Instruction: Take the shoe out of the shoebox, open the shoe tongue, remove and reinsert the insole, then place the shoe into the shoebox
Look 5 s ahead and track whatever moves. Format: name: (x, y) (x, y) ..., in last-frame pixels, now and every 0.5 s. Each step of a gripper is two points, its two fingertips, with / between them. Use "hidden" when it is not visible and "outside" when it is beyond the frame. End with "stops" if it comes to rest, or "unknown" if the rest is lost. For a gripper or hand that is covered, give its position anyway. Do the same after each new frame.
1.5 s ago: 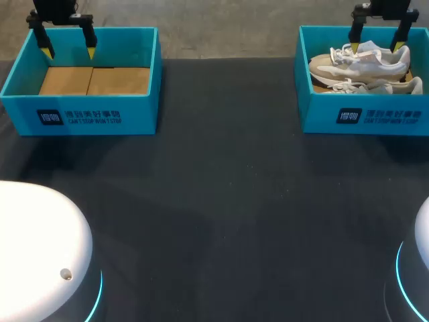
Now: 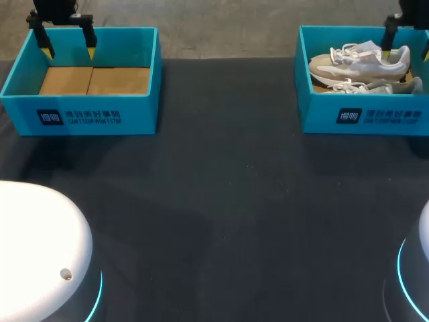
white sneaker: (367, 95) (367, 95) (367, 95) (367, 95) (367, 95) (367, 95) (367, 95) (366, 94) (367, 88) (368, 80) (368, 74)
robot's right gripper: (387, 59)/(421, 59) (393, 70)/(426, 70) (396, 79)/outside (398, 88)/(428, 89) (401, 92)/(425, 93) (402, 97)/(421, 98) (409, 98)/(420, 99) (410, 97)/(417, 98) (410, 80)/(418, 81) (418, 63)/(426, 63) (414, 70)/(422, 71)

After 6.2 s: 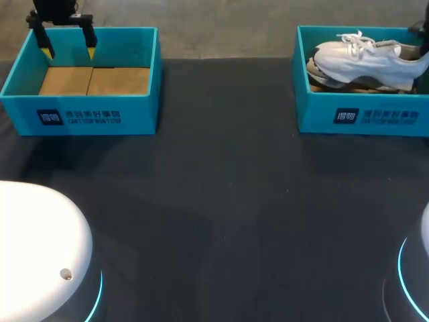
white sneaker: (370, 63) (377, 53) (377, 46) (369, 49) (353, 65) (333, 96) (320, 119) (309, 131) (288, 158) (267, 181) (257, 192)
robot's right gripper: (425, 64)/outside outside outside outside (418, 63)/(423, 63) (399, 97)/(404, 97) (382, 123)/(387, 123) (380, 124)/(385, 124) (355, 155)/(359, 156) (329, 175)/(333, 175) (318, 186)/(322, 186)

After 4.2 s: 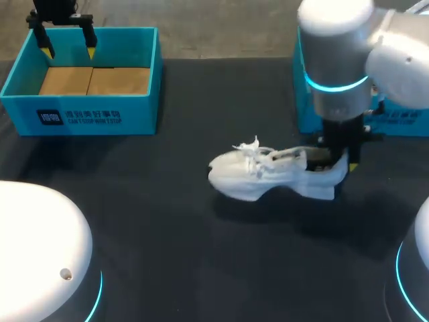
white sneaker: (278, 173) (259, 186) (255, 196) (252, 198) (249, 198) stops
robot's right gripper: (344, 168)/(348, 168) (323, 179)/(327, 179) (318, 189)/(322, 189) (314, 191)/(318, 191) (309, 193)/(313, 193) (310, 192)/(313, 192) (306, 193)/(313, 193) (292, 183)/(327, 181) (302, 173)/(339, 162) (321, 171)/(349, 151) (328, 168)/(349, 147)

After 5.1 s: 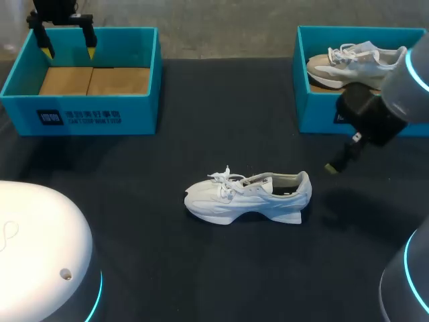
robot's right gripper: (331, 169)/(349, 147) (349, 176)/(359, 149) (344, 189)/(349, 158) (337, 192)/(338, 163) (333, 197)/(333, 167) (339, 205)/(339, 175) (342, 207)/(341, 177) (339, 207)/(339, 178) (322, 211)/(324, 183) (306, 211)/(309, 183) (294, 212)/(298, 184)

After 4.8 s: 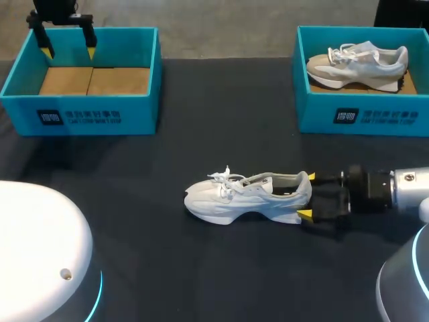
robot's left gripper: (55, 56)/(90, 55) (55, 56)/(90, 55) (55, 56)/(90, 55) (55, 56)/(90, 55) (55, 56)/(90, 55) (57, 56)/(92, 55) (93, 64)/(130, 62) (117, 91)/(155, 84) (142, 113)/(180, 112) (170, 132)/(208, 134) (174, 133)/(211, 135)
robot's right gripper: (298, 212)/(302, 184) (290, 211)/(294, 183) (284, 213)/(288, 185) (278, 212)/(282, 185) stops

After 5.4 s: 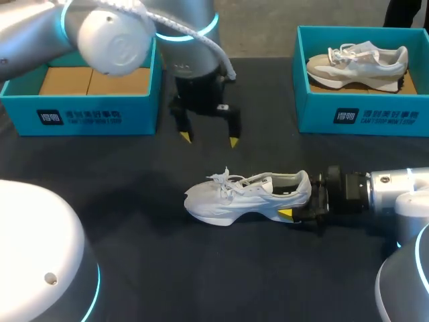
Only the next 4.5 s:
robot's left gripper: (194, 138)/(231, 142) (220, 152)/(257, 160) (237, 163)/(273, 175) (241, 168)/(275, 180) (242, 175)/(275, 189) (234, 175)/(266, 189) (224, 171)/(258, 184) (219, 172)/(254, 182) (233, 174)/(254, 180) (244, 173)/(246, 173)

